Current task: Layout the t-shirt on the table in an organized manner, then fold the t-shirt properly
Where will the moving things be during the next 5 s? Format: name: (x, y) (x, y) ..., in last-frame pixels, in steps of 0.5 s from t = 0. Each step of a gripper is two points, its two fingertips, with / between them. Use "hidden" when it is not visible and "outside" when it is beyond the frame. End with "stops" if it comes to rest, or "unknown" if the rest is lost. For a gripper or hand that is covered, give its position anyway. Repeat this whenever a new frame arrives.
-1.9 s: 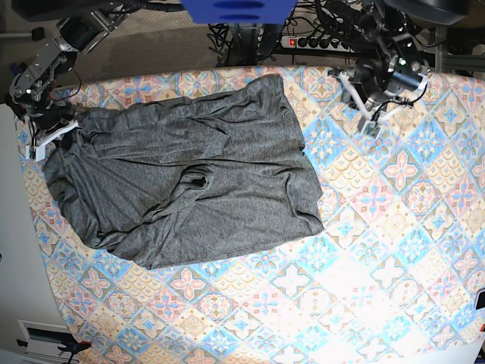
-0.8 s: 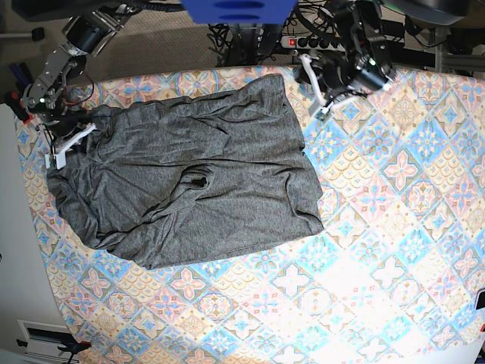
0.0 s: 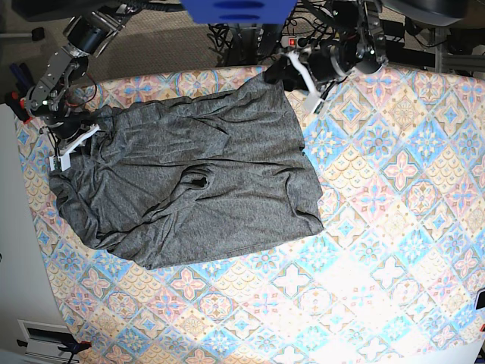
grey t-shirt: (193, 175) (193, 176) (192, 177) (189, 184) (189, 186) (188, 187) (192, 190) (198, 192) (200, 190) stops
robot's left gripper: (278, 96)/(266, 91) (256, 96)/(255, 95) (257, 121)/(256, 120) (268, 156)/(268, 156) (269, 176)/(268, 175) (300, 175)/(299, 174) (299, 156)/(298, 155) (308, 141)/(307, 141) (317, 137)/(316, 137) (317, 133)/(316, 132) (322, 138)/(306, 131)
robot's right gripper: (92, 143)/(90, 143) (92, 143)/(90, 142) (92, 143)/(90, 142) (92, 143)/(90, 143) (82, 138)/(80, 138) (79, 131)/(77, 131) (75, 146)/(74, 145) (61, 182)/(59, 182) (79, 176)/(77, 175) (88, 174)/(86, 173) (73, 182)/(54, 176)

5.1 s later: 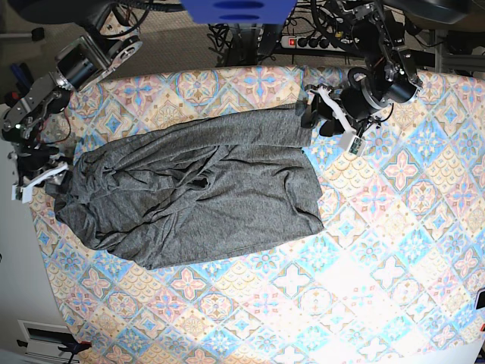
robot's left gripper: (322, 141)/(307, 134) (328, 176)/(311, 168) (327, 173)/(311, 165) (334, 166)/(317, 158) (337, 194)/(320, 186) (347, 241)/(332, 238) (314, 236)/(301, 234) (287, 225)/(287, 225) (269, 222)/(269, 222) (303, 218)/(303, 217) (304, 242)/(279, 229)
robot's right gripper: (68, 184)/(49, 178) (80, 221)/(60, 220) (110, 257)/(92, 258) (109, 235)/(91, 234) (112, 223)/(94, 224) (111, 220)/(93, 221) (111, 219)/(93, 220) (109, 225)/(91, 223) stops

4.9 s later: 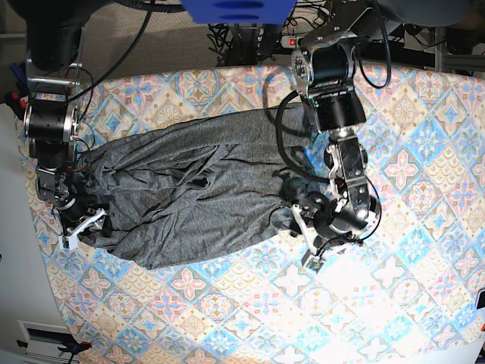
grey t-shirt: (199, 187) (199, 187) (196, 186) (194, 187) (193, 185) (190, 183) (188, 184) (186, 182) (186, 181) (180, 178) (173, 176)
robot's left gripper: (305, 243)/(286, 234) (318, 229)/(295, 224) (258, 218)/(247, 213) (253, 218)/(252, 218) (257, 230)/(256, 229) (265, 221)/(264, 220) (256, 209)/(254, 208) (254, 209)/(253, 208) (255, 219)/(253, 218) (267, 218)/(266, 217) (268, 192)/(266, 191)
robot's right gripper: (110, 226)/(93, 224) (109, 225)/(91, 223) (109, 225)/(92, 223) (109, 225)/(92, 223) (101, 240)/(85, 234) (104, 239)/(87, 233) (138, 234)/(120, 233) (120, 232)/(118, 232) (106, 235)/(104, 235) (77, 218)/(76, 218) (69, 231)/(68, 230)

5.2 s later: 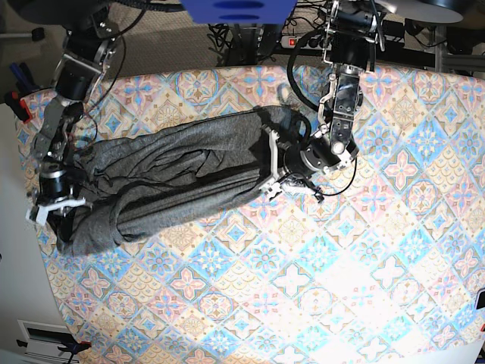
grey t-shirt: (170, 174) (181, 162) (183, 160) (183, 160) (182, 159) (182, 159) (182, 159) (182, 159) (175, 161) (162, 161) (185, 162)
robot's left gripper: (269, 183)/(267, 182) (268, 166)/(267, 165) (270, 163)/(269, 161) (272, 174)/(258, 157) (263, 187)/(246, 171) (329, 154)/(315, 150) (325, 158)/(308, 154) (299, 149)/(283, 146) (272, 162)/(257, 159) (230, 151)/(227, 149) (291, 172)/(288, 172)
robot's right gripper: (67, 232)/(65, 231) (61, 195)/(60, 194) (69, 183)/(67, 182) (74, 178)/(62, 169) (77, 173)/(61, 162) (79, 166)/(62, 155) (78, 164)/(62, 154) (78, 165)/(61, 154) (70, 176)/(52, 166) (68, 173)/(50, 163) (68, 173)/(50, 162)

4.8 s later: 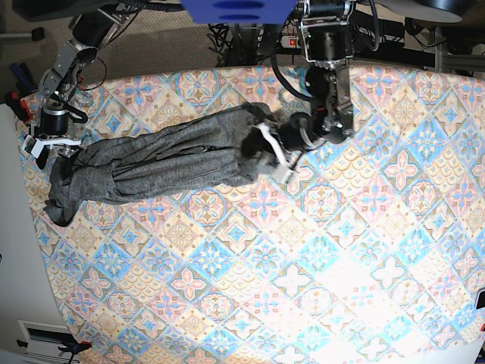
grey t-shirt: (164, 160) (216, 164) (224, 166) (214, 166) (212, 165) (210, 164) (210, 164) (210, 165) (210, 165) (212, 165) (201, 161)
robot's left gripper: (253, 159)/(250, 158) (330, 194)/(327, 193) (298, 196)/(295, 194) (234, 192)/(232, 189) (205, 183)/(192, 158) (171, 207)/(158, 186) (286, 197)/(271, 185) (291, 187)/(276, 176) stops
robot's right gripper: (68, 173)/(50, 162) (64, 171)/(47, 160) (65, 171)/(47, 160) (64, 164)/(47, 154) (65, 161)/(48, 151) (61, 168)/(43, 158) (95, 179)/(78, 174) (122, 164)/(111, 157) (159, 179)/(145, 175) (183, 161)/(175, 162) (129, 158)/(127, 157)

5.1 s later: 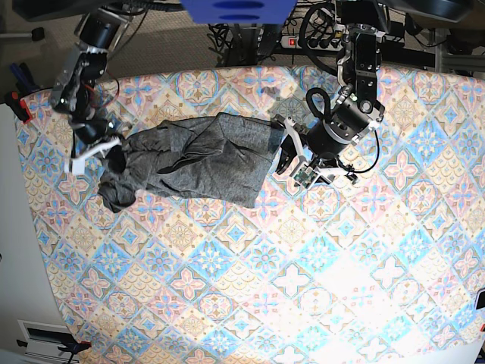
grey t-shirt: (196, 160) (186, 159) (192, 160) (201, 161) (203, 158) (203, 158) (204, 158) (205, 158) (205, 158) (205, 158) (210, 158)
robot's left gripper: (291, 188)/(277, 177) (292, 188)/(277, 177) (292, 185)/(278, 174) (292, 183)/(278, 173) (291, 178)/(278, 168) (291, 178)/(278, 168) (290, 177)/(277, 167) (289, 180)/(275, 170) stops
robot's right gripper: (126, 162)/(124, 161) (123, 185)/(120, 185) (192, 171)/(189, 173) (230, 150)/(227, 152) (234, 151)/(215, 163) (180, 170)/(159, 173) (121, 178)/(110, 173) (167, 174)/(155, 172) (138, 165)/(127, 160) (142, 163)/(131, 159) (178, 153)/(166, 151)

